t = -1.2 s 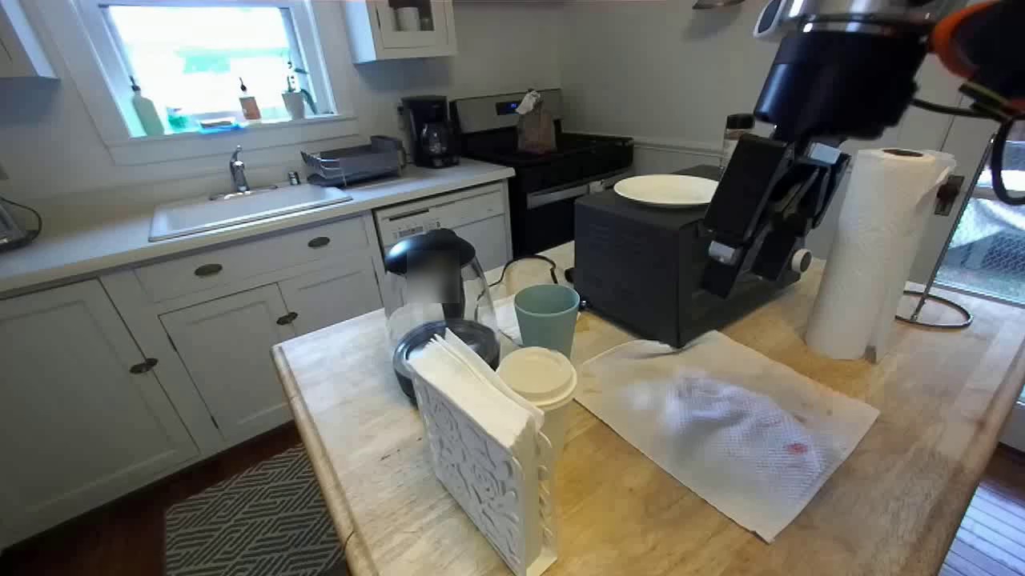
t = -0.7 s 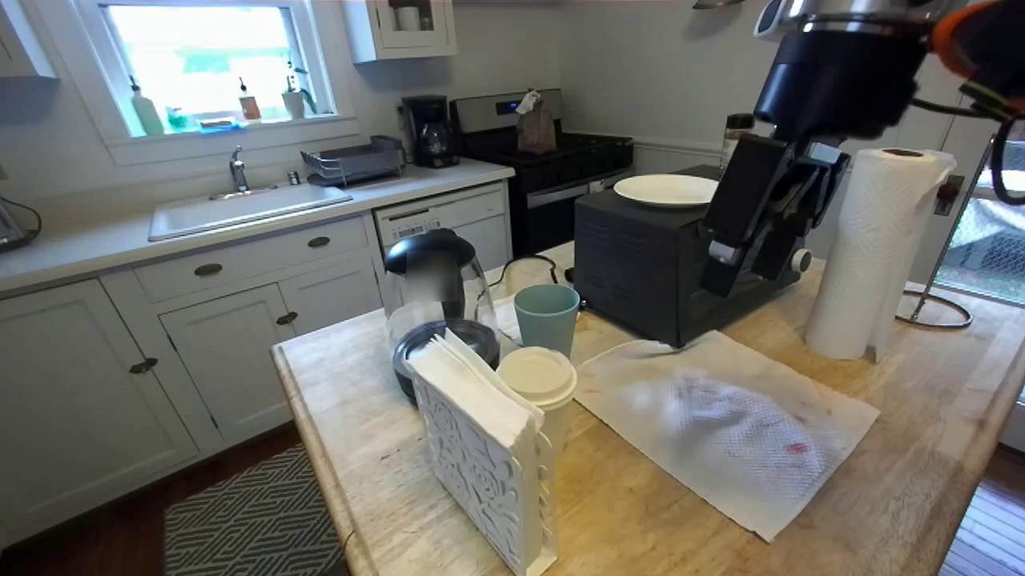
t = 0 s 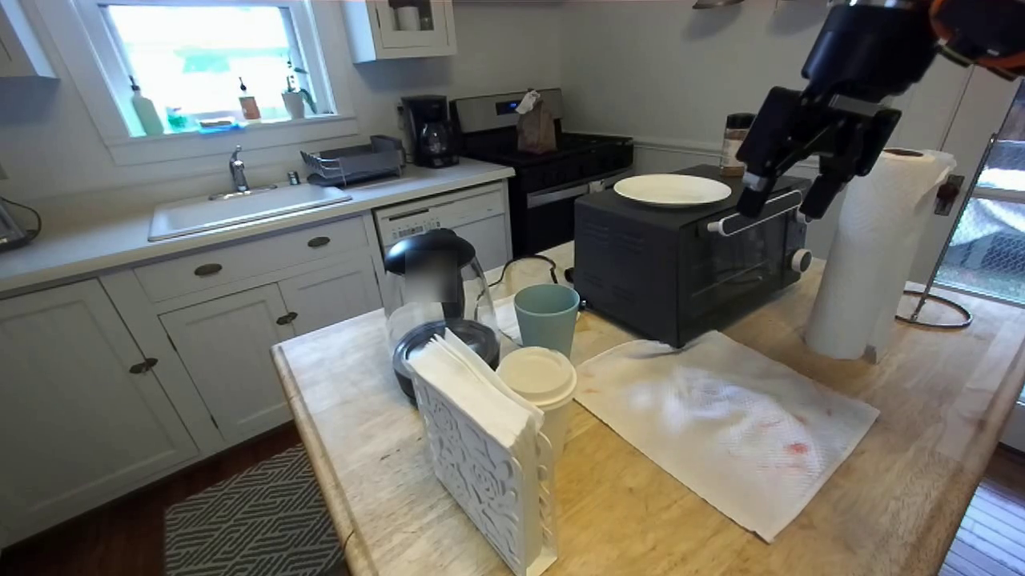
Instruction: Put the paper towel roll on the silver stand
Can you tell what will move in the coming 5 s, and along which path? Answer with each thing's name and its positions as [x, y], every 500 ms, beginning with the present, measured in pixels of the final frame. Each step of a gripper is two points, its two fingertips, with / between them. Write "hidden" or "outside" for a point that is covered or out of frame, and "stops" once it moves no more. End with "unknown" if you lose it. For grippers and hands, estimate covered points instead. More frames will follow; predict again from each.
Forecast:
white paper towel roll: [873, 253] [873, 253] [873, 253] [873, 253] [873, 253] [873, 253] [873, 253] [869, 254] [923, 208] [992, 151] [1021, 90]
gripper: [808, 214]/[749, 214] [863, 158]/[800, 165] [913, 138]/[844, 151] [917, 136]/[846, 148] [922, 142]/[850, 151] [901, 147]/[832, 153] [895, 158]/[831, 164] [876, 176]/[848, 178] [914, 136]/[911, 136] outside outside

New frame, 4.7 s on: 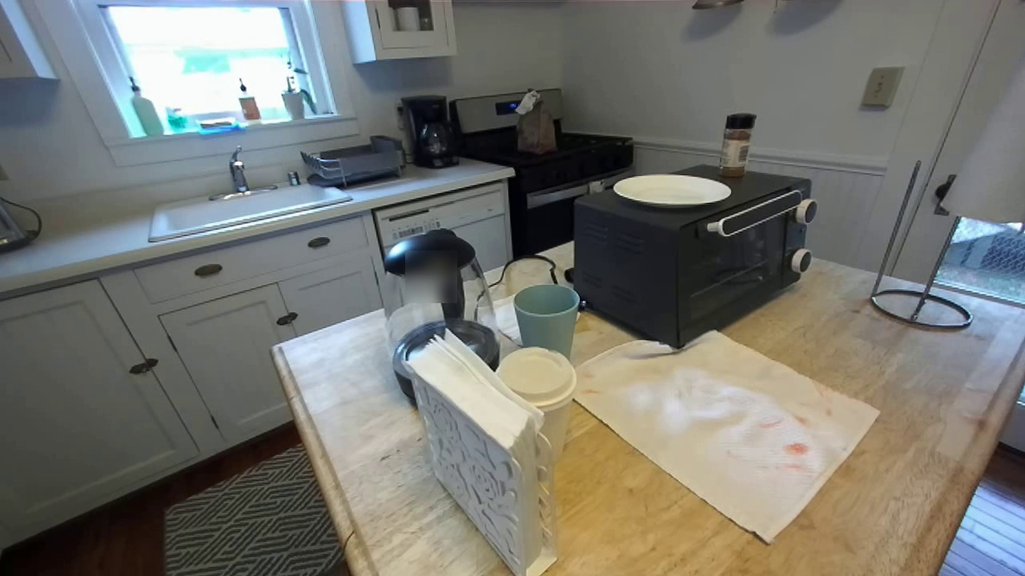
white paper towel roll: [1015, 120] [1023, 64] [1023, 16] [1023, 29] [1023, 33] [1019, 42] [1012, 67] [989, 136] [966, 205] [963, 225] [964, 226]

